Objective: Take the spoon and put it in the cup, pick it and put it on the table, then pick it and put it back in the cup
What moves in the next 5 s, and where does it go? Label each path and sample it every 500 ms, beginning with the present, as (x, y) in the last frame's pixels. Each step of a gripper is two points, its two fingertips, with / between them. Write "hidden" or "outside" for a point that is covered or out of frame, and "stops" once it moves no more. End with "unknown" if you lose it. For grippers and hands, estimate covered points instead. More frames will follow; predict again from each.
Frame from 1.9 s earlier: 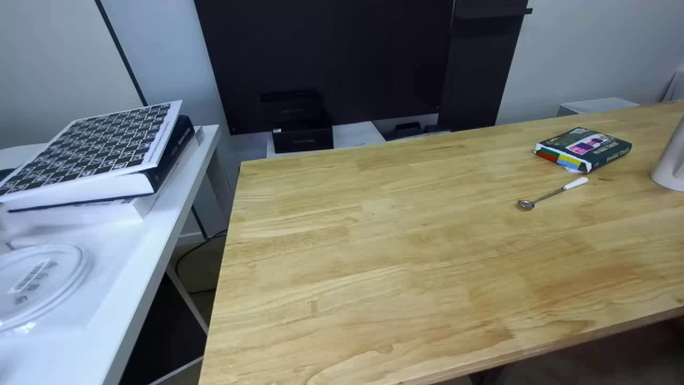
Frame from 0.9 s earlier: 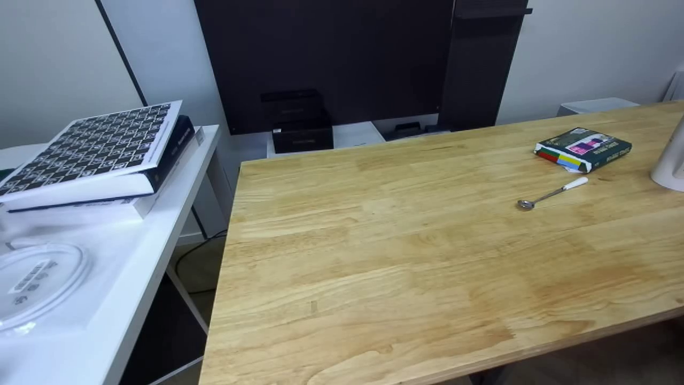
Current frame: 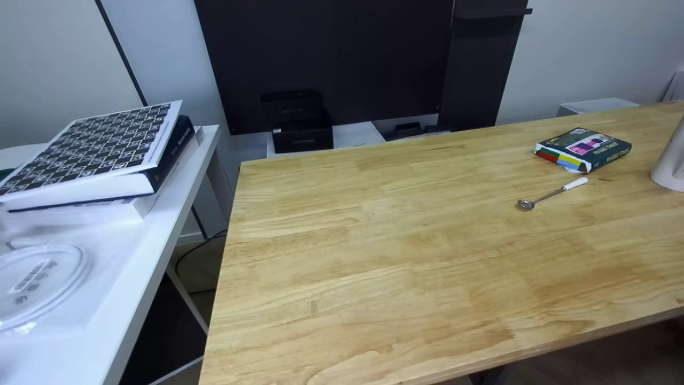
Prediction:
black two-finger gripper: outside outside outside (675, 66)/(683, 73) (651, 68)/(683, 78) (646, 67)/(683, 80) (640, 72)/(683, 86) (607, 86)/(669, 101) (580, 106)/(647, 121) (560, 131)/(623, 147) (548, 149)/(607, 165)

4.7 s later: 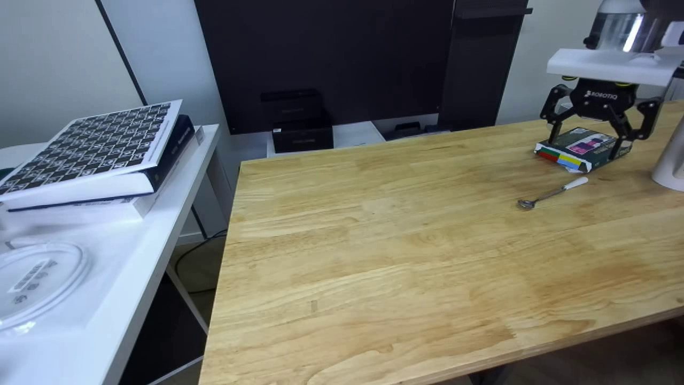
metal spoon with white handle: (553, 192) (553, 192) (553, 192) (551, 191) (546, 188) (549, 162) (563, 111) (580, 62) (647, 49) (682, 42) hidden
black two-finger gripper: (552, 142)/(611, 158) (545, 154)/(602, 171) (539, 166)/(593, 184) (542, 172)/(581, 187) (550, 175)/(567, 183) (560, 151)/(569, 154) (570, 95)/(581, 97) (580, 42)/(592, 44) outside outside outside

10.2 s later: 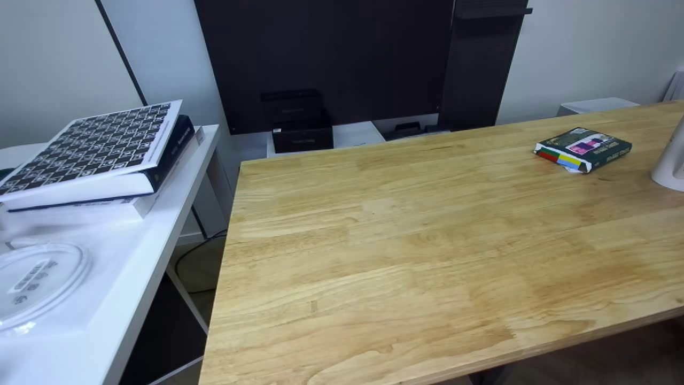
metal spoon with white handle: hidden hidden hidden hidden (677, 91) (660, 49) (654, 44) hidden hidden hidden hidden
white mug: (680, 152) (680, 152) (682, 153) (682, 153) (663, 142) stops

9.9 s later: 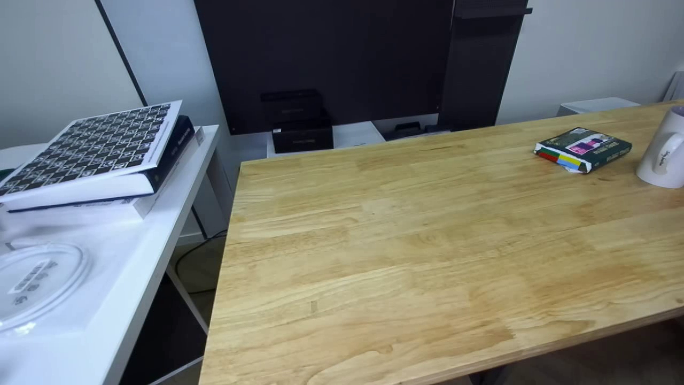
metal spoon with white handle: hidden hidden hidden hidden hidden hidden hidden hidden hidden (678, 43) (680, 16)

